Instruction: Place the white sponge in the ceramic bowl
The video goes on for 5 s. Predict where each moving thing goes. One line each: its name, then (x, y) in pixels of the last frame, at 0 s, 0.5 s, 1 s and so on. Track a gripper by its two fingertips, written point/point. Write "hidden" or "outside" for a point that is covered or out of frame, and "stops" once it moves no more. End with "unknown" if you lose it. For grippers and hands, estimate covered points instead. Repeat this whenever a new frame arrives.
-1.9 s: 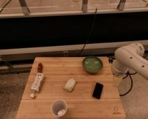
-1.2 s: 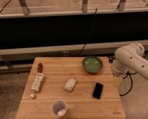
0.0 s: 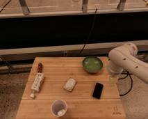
robot's right gripper: (111, 86)/(106, 69) (106, 86)/(99, 69) (100, 86)/(92, 70) (96, 86)/(86, 71) (94, 86)/(83, 73) (90, 87)/(78, 74) (88, 86)/(76, 75) (87, 86)/(74, 76) (86, 86)/(72, 78) (85, 87)/(71, 81) (84, 88)/(69, 83)

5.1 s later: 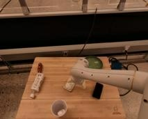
white sponge: (70, 85) (70, 85) (70, 85) (70, 85) (70, 85) (70, 85) (70, 85) (71, 85) (72, 85) (73, 86) (75, 82)
robot's right gripper: (83, 89)/(68, 84) (82, 91)/(67, 86) (82, 91)/(67, 87) (82, 92)/(67, 87) (81, 92)/(67, 87) (81, 92)/(67, 87) (79, 91)/(68, 88) (77, 91)/(70, 88) (74, 89)/(73, 89) (74, 89)/(74, 89) (75, 84)/(74, 84)

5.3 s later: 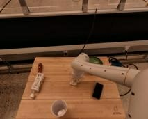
white sponge: (76, 79) (75, 76) (75, 72) (79, 68) (81, 67) (84, 66) (85, 65) (87, 65) (88, 64) (89, 64) (89, 63)
robot's right gripper: (76, 82)/(75, 82) (75, 79)/(74, 79) (76, 76)/(75, 75) (79, 72)/(78, 71) (81, 70)/(80, 70) (84, 69)/(83, 68) (85, 68)/(85, 68) (87, 68)/(86, 68) (88, 67)/(87, 67) (90, 68)/(86, 67) (91, 69)/(86, 66)

